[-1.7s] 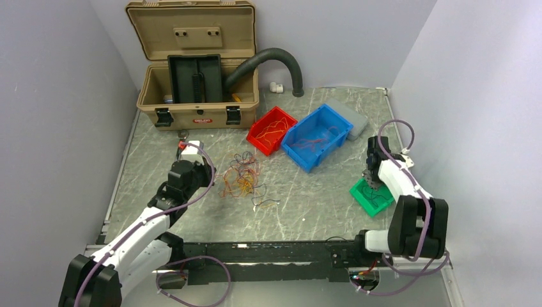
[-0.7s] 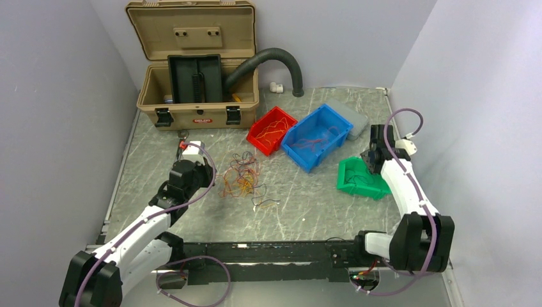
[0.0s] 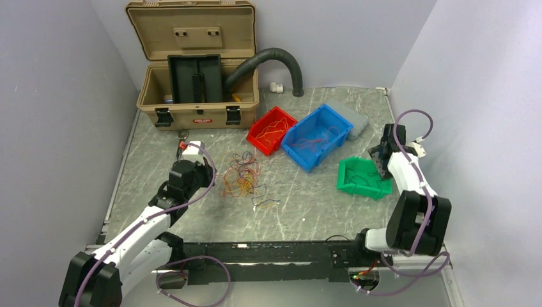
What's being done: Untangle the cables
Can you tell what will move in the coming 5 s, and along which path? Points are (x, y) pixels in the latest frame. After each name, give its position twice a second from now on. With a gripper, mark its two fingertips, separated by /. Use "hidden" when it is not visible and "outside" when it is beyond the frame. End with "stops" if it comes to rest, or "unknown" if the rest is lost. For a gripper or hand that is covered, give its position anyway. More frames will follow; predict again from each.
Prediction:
green plastic bin: (364, 178) (364, 173) (363, 168) stops
black cable: (246, 168) (246, 168) (246, 168) (246, 168) (246, 168) (254, 162) (285, 142) (316, 123) (343, 121) (332, 124) (319, 119)
black cable: (258, 193) (258, 193) (258, 193) (258, 193) (258, 193) (256, 192) (248, 186) (240, 181) (234, 198) (249, 187) (249, 191)
yellow cable: (242, 181) (242, 181) (242, 181) (242, 181) (242, 181) (242, 180) (245, 176) (249, 173) (289, 175) (312, 184) (303, 179)
orange cable: (239, 176) (239, 176) (239, 176) (239, 176) (239, 176) (240, 176) (245, 176) (250, 175) (272, 182) (292, 184) (288, 183)
robot's left gripper: (215, 169)/(215, 169) (215, 169)/(215, 169) (215, 169)/(215, 169) (216, 169)/(216, 169) (217, 171)/(217, 171) (217, 171)/(217, 171) (207, 171)/(207, 171) (174, 179)/(174, 179) (173, 180)/(173, 180) (209, 167)/(230, 172) (263, 162)/(277, 179)
robot's right gripper: (375, 159)/(383, 175) (364, 152)/(366, 155) (346, 138)/(362, 152) (278, 157)/(297, 157) (247, 180)/(255, 176) (252, 183)/(252, 183) (284, 131)/(284, 130) (349, 101)/(350, 101) (387, 97)/(387, 97) (344, 94)/(344, 94) (323, 88)/(323, 88)

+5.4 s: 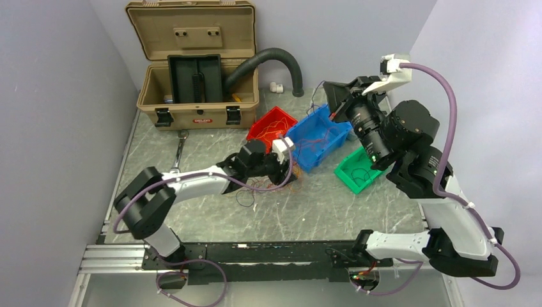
black cable: (313, 112) (369, 131) (414, 157) (390, 155) (367, 154) (363, 156) (368, 150) (374, 143) (378, 135) (380, 136) (369, 151)
yellow cable: (292, 176) (269, 174) (241, 176) (239, 176) stops
orange cable: (279, 181) (262, 180) (242, 179) stops
robot's left gripper: (290, 168)/(297, 177) (248, 164)/(248, 164) (228, 171)/(228, 171) stops
robot's right gripper: (327, 81)/(327, 81) (406, 95)/(406, 95) (414, 106)/(414, 106) (374, 99)/(374, 99) (377, 101)/(377, 101) (382, 116)/(382, 116) (393, 109)/(393, 109) (404, 104)/(404, 104) (409, 91)/(409, 91) (415, 80)/(415, 80) (396, 110)/(396, 110)

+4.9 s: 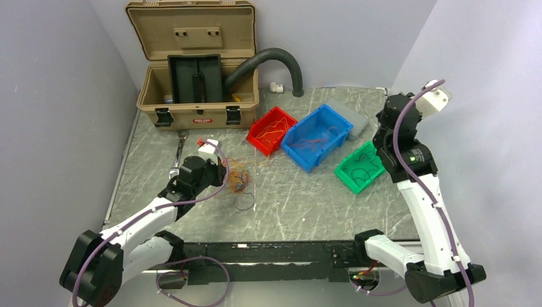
black cable: (369, 149) (363, 163) (372, 143) (383, 132) (380, 146) (370, 165) (363, 171) stops
robot's right gripper: (398, 105)/(398, 106) (384, 133)/(384, 133) (387, 112)/(387, 112) (415, 83)/(416, 83) (412, 102)/(412, 102) (400, 117)/(400, 117) (376, 144)/(377, 144) (357, 161)/(357, 162) (366, 165)/(366, 165) (339, 140)/(361, 150) (266, 160)/(284, 160)

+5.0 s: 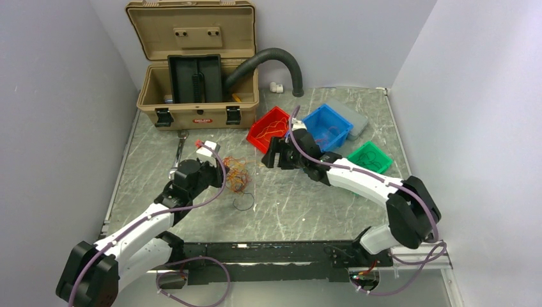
yellow cable: (237, 174) (237, 174) (240, 171) (245, 166) (258, 154) (306, 117) (290, 111) (270, 121) (267, 127) (269, 130) (271, 132)
robot's left gripper: (229, 168)/(229, 168) (230, 169)/(230, 169) (234, 170)/(234, 170) (230, 168)/(238, 173) (240, 174)/(241, 175) (222, 168)/(222, 168) (216, 167)/(216, 167) (221, 167)/(221, 167) stops
robot's right gripper: (262, 160)/(280, 160) (250, 174)/(258, 170) (240, 174)/(244, 170) (252, 154)/(252, 154) (255, 154)/(255, 154) (309, 113)/(309, 113) (305, 104)/(305, 104) (269, 115)/(269, 115) (269, 118)/(269, 118) (277, 128)/(278, 127) (268, 119)/(281, 113)

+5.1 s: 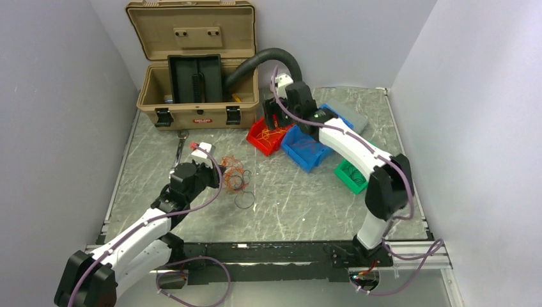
black cable: (241, 190) (243, 191) (245, 191) (246, 192) (244, 191) (246, 188) (247, 187) (253, 183) (253, 187) (253, 187) (239, 185)
orange cable: (233, 174) (238, 175) (243, 175) (246, 174) (251, 163) (252, 165) (264, 164) (270, 157) (264, 151) (265, 154) (266, 162)
robot's left gripper: (225, 167)/(225, 167) (231, 169)/(231, 169) (239, 172)/(239, 172) (235, 167)/(244, 176) (236, 169)/(244, 178) (244, 175)/(245, 175) (242, 173)/(242, 173) (242, 171)/(254, 182) (244, 169)/(253, 178) (250, 170)/(250, 170) (219, 166)/(219, 166)
robot's right gripper: (264, 123)/(279, 116) (257, 177)/(267, 167) (246, 171)/(253, 161) (249, 165)/(249, 164) (255, 148)/(255, 148) (256, 152)/(256, 152) (281, 138)/(281, 138) (280, 131)/(280, 131) (269, 139)/(269, 139) (274, 139)/(274, 139) (347, 142)/(347, 143)

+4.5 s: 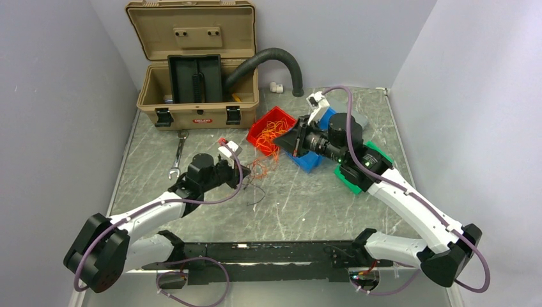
black cable: (253, 187) (239, 185) (229, 185) (229, 188) (235, 198) (228, 202) (227, 203) (226, 203) (227, 202) (241, 189) (252, 171)
orange cable: (265, 154) (266, 162) (264, 169) (252, 175) (246, 181) (230, 181) (228, 181) (227, 181) (228, 181) (231, 177) (225, 169)
robot's left gripper: (250, 170)/(250, 170) (218, 166)/(218, 166) (185, 163)/(185, 163) (160, 145)/(160, 145) (130, 136)/(130, 136) (178, 134)/(178, 134) (179, 136)/(179, 136) (183, 139)/(183, 139) (181, 137)/(181, 137) (155, 142)/(155, 142) (118, 157)/(118, 157)
robot's right gripper: (275, 139)/(275, 139) (347, 143)/(348, 143) (382, 154)/(382, 154) (381, 158)/(381, 158) (372, 158)/(372, 158) (286, 188)/(303, 181) (266, 195)/(286, 185) (260, 195)/(281, 184) (273, 196)/(288, 191) (321, 170)/(321, 170) (378, 152)/(378, 153)

